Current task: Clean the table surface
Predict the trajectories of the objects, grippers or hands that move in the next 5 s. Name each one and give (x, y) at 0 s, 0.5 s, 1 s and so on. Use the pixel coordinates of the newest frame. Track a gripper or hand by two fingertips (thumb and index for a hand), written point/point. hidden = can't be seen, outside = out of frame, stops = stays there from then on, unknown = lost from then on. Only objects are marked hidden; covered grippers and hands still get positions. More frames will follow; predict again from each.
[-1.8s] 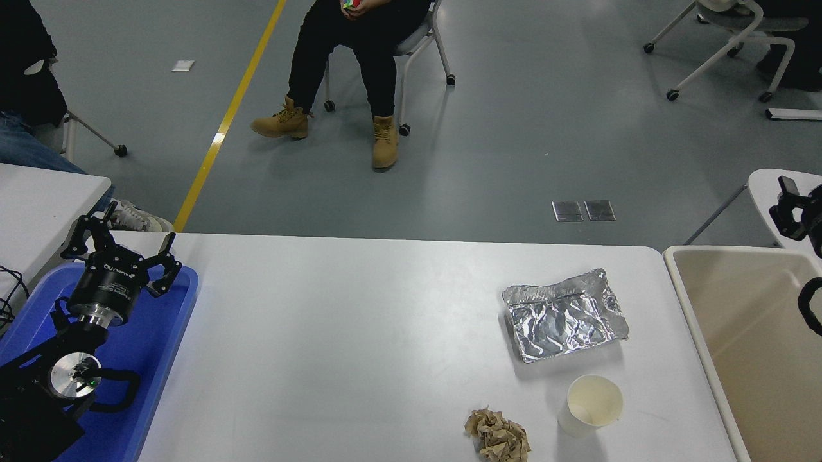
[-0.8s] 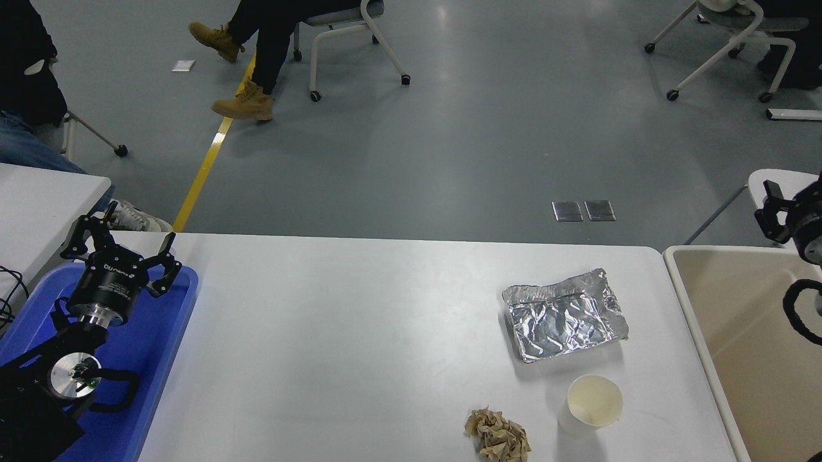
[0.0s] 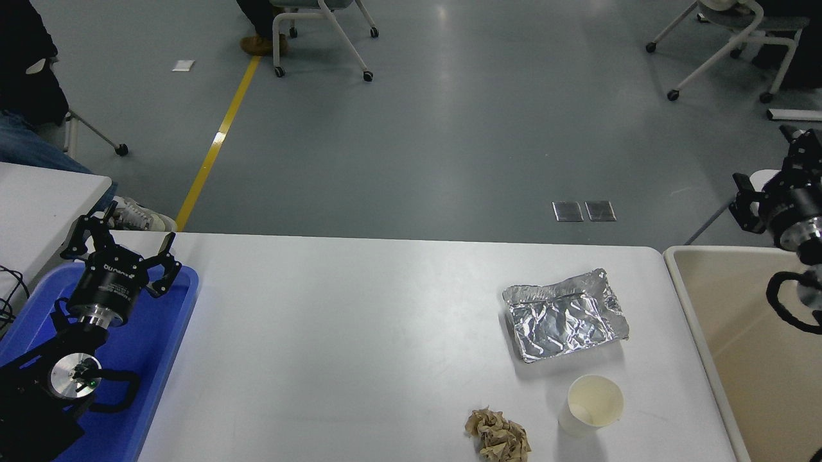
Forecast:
white paper cup: (591, 406) (591, 406) (591, 406) (591, 406) (591, 406) (591, 406) (591, 406) (593, 406) (599, 404) (604, 404) (594, 388)
multicolored puzzle cube: hidden hidden hidden hidden hidden hidden hidden hidden (460, 30) (501, 46) (537, 62)
right gripper: (736, 176)/(785, 127) (774, 139)/(817, 88) (688, 149)/(708, 122) (614, 185)/(622, 171) (606, 319)/(637, 278) (612, 385)/(638, 341) (605, 402)/(630, 361) (610, 402)/(638, 364) (611, 404)/(632, 382) (613, 401)/(626, 390) (602, 380)/(612, 375)
left hand: outside outside outside outside outside outside outside (421, 5)/(416, 13) (461, 24)/(454, 38) (497, 38)/(494, 56) (534, 52)/(530, 73)
right hand: outside outside outside outside outside outside outside (425, 6)/(418, 15) (467, 26)/(457, 40) (509, 39)/(501, 57) (543, 52)/(543, 73)

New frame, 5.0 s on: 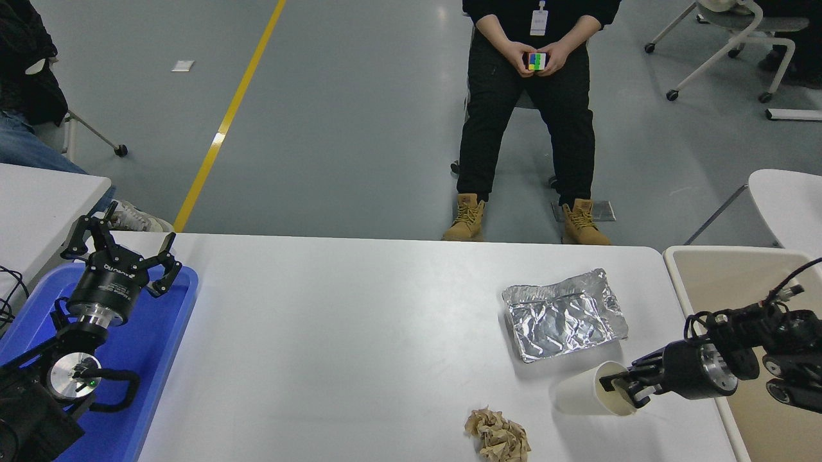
white paper cup: (595, 390) (558, 293) (582, 172) (713, 155) (814, 142) hidden hidden (802, 348) (794, 356) (796, 354) hidden
multicolored puzzle cube: (537, 62) (558, 98) (582, 117) (606, 121) (619, 123) (590, 123) (543, 148) (491, 174) (448, 193) (429, 201) (423, 180)
right gripper: (602, 382)/(613, 377) (572, 291)/(585, 283) (602, 181)/(610, 177) outside outside outside outside (792, 349)/(787, 361) (789, 351)/(784, 363) (790, 349)/(815, 359) (804, 300)/(821, 297)
left hand: (533, 51)/(529, 72) (561, 87)/(551, 106) (582, 105)/(575, 125) (607, 110)/(604, 130) (621, 113)/(621, 132) (591, 113)/(593, 132) (542, 137)/(547, 157) (486, 164)/(492, 186) (443, 182)/(447, 206) (423, 192)/(429, 216) (414, 174)/(415, 194)
right hand: (542, 51)/(542, 72) (566, 87)/(564, 106) (589, 105)/(589, 123) (607, 109)/(613, 123) (616, 111)/(626, 122) (588, 110)/(596, 121) (538, 133)/(550, 142) (488, 159)/(499, 170) (449, 177)/(461, 193) (429, 186)/(443, 205) (429, 167)/(434, 192)

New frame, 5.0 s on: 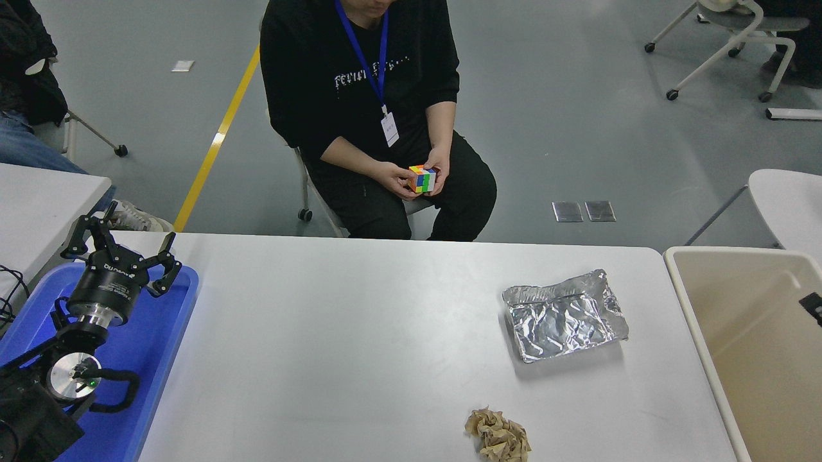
multicolored puzzle cube: (423, 180) (402, 153) (385, 126) (386, 100) (393, 92) (401, 84) (400, 82) (406, 78) (420, 71) (433, 69) (469, 82)
right gripper: (804, 299)/(821, 295) outside outside (789, 118)/(814, 85) (710, 150)/(775, 102) (699, 190)/(760, 149) (708, 195)/(768, 154) (735, 190)/(790, 140) (760, 168)/(768, 115) (696, 151)/(701, 134) (631, 220)/(633, 213)
left hand: (414, 173)/(415, 194) (394, 144)/(391, 164) (380, 115)/(373, 133) (388, 88)/(375, 104) (396, 81)/(380, 96) (407, 73)/(391, 87) (411, 71)/(394, 81) (416, 68)/(401, 76) (427, 61)/(413, 76) (441, 59)/(424, 74) (467, 73)/(459, 90)
right hand: (429, 167)/(434, 191) (408, 140)/(411, 164) (393, 114)/(391, 136) (398, 93)/(388, 110) (403, 88)/(392, 104) (411, 80)/(397, 94) (412, 75)/(397, 91) (417, 74)/(405, 90) (424, 63)/(418, 80) (442, 65)/(431, 79) (479, 78)/(466, 91)

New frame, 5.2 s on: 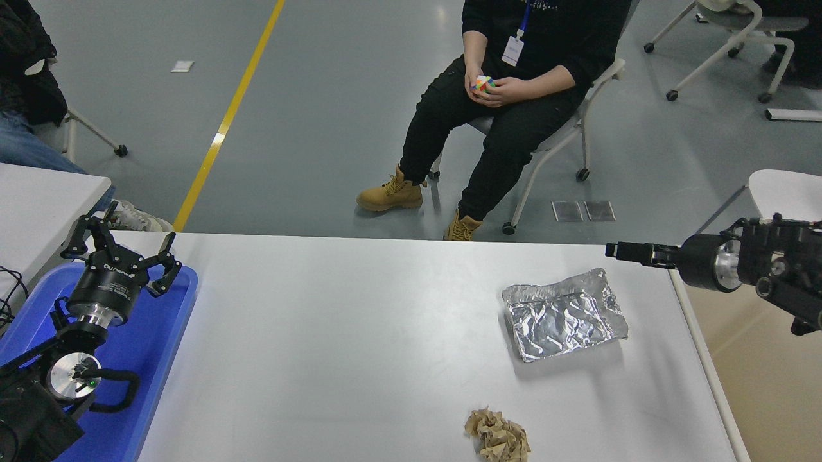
aluminum foil tray: (565, 317) (565, 317) (565, 317) (565, 317) (564, 317) (571, 314) (570, 301) (580, 245) (651, 157) (736, 131) (792, 176)
multicolored puzzle cube: (484, 87) (529, 111) (544, 117) (582, 129) (600, 139) (598, 140) (593, 135) (591, 139) hidden (595, 136) (589, 141)
right gripper: (608, 253)/(609, 246) (592, 293)/(597, 287) (595, 311)/(591, 301) (595, 320)/(591, 307) (604, 319)/(600, 310) (615, 318)/(613, 308) (617, 306)/(615, 297) (628, 245)/(632, 241) (703, 165)/(708, 161) (789, 148)/(794, 145) outside
left hand: (478, 80)/(474, 98) (525, 100)/(518, 120) (539, 106)/(534, 127) (576, 119)/(571, 139) (593, 130)/(590, 149) (589, 130)/(587, 151) (587, 127)/(585, 148) (586, 128)/(582, 150) (586, 126)/(583, 149) (591, 122)/(582, 145) (591, 124)/(582, 155)
right hand: (495, 83)/(480, 96) (538, 100)/(535, 122) (552, 106)/(549, 129) (589, 119)/(589, 142) (605, 127)/(606, 149) (604, 129)/(608, 150) (605, 126)/(601, 146) (599, 127)/(601, 149) (601, 126)/(604, 148) (604, 122)/(607, 145) (600, 127)/(600, 145)

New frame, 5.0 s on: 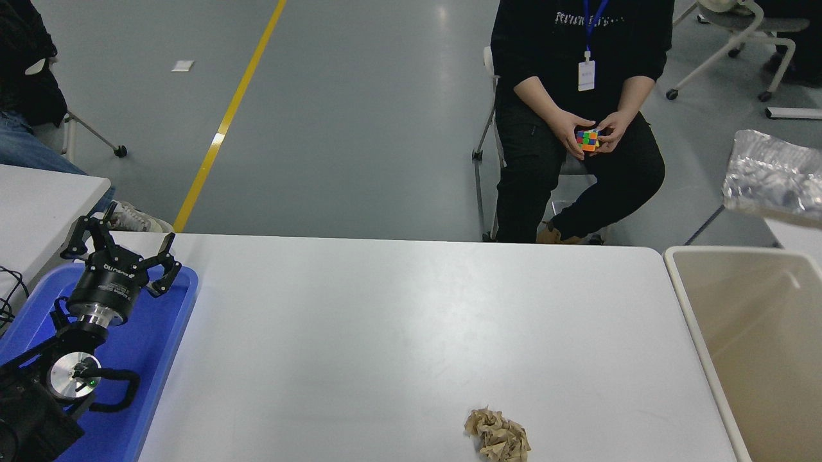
aluminum foil tray: (795, 180) (813, 253) (806, 295) (783, 345) hidden hidden hidden hidden hidden hidden hidden
multicolored puzzle cube: (588, 141) (592, 137) (592, 140) (593, 139) (592, 139) (592, 139) (593, 136) (594, 119) (602, 92) (598, 93) (593, 98)
right gripper: outside outside outside outside outside outside outside outside (751, 95)/(809, 72) (695, 158)/(756, 111) (685, 188)/(741, 146)
left hand: (591, 124)/(582, 155) (592, 125)/(587, 152) (588, 127)/(581, 155) (590, 124)/(584, 150) (587, 127)/(583, 152) (588, 125)/(583, 151) (587, 124)/(583, 148) (589, 108)/(588, 130) (593, 83)/(596, 103) (590, 82)/(592, 106) (586, 85)/(586, 111)
right hand: (600, 127)/(600, 145) (604, 130)/(600, 148) (599, 127)/(601, 150) (600, 126)/(604, 148) (600, 124)/(604, 148) (600, 127)/(601, 150) (603, 124)/(602, 148) (610, 109)/(604, 132) (613, 83)/(610, 102) (611, 82)/(610, 102) (606, 84)/(613, 108)

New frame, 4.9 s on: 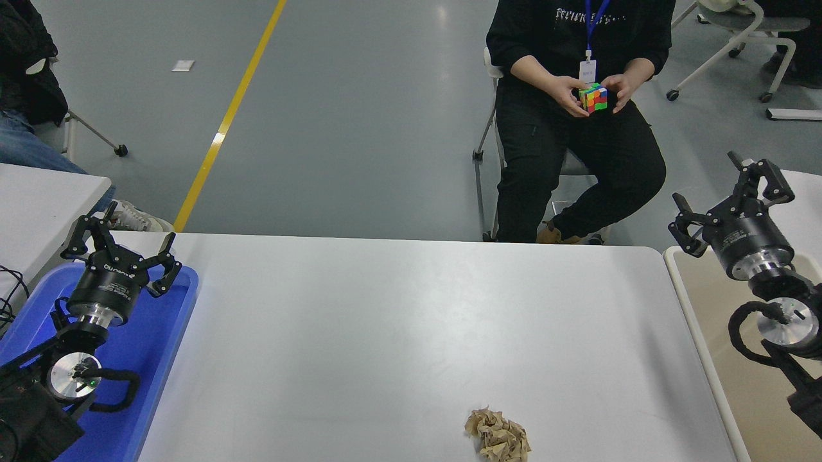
multicolored puzzle cube: (592, 99) (597, 95) (601, 92) (599, 85) (602, 82) (606, 81) (604, 77) (604, 78) (604, 80) (605, 79) (604, 69)
right gripper: (677, 195)/(733, 154) (709, 167)/(764, 120) (723, 128)/(748, 67) (616, 188)/(623, 155) (530, 276)/(537, 255) (502, 388)/(524, 352) (501, 440)/(518, 401) (492, 447)/(512, 410) (491, 448)/(509, 419) (496, 456)/(507, 439) (503, 461)/(509, 450)
left hand: (586, 86)/(584, 113) (586, 83)/(589, 105) (593, 81)/(597, 100) (591, 73)/(599, 91) (594, 69)/(602, 86) (599, 67)/(604, 86) (596, 65)/(601, 84) (595, 67)/(602, 85) (595, 68)/(603, 84) (603, 68)/(602, 84) (593, 62)/(602, 80)
right hand: (605, 85)/(614, 109) (610, 82)/(609, 104) (613, 81)/(611, 94) (613, 78)/(607, 96) (613, 75)/(606, 97) (614, 71)/(606, 95) (615, 69)/(607, 91) (617, 72)/(607, 92) (616, 76)/(602, 96) (617, 72)/(605, 93) (615, 63)/(610, 81)

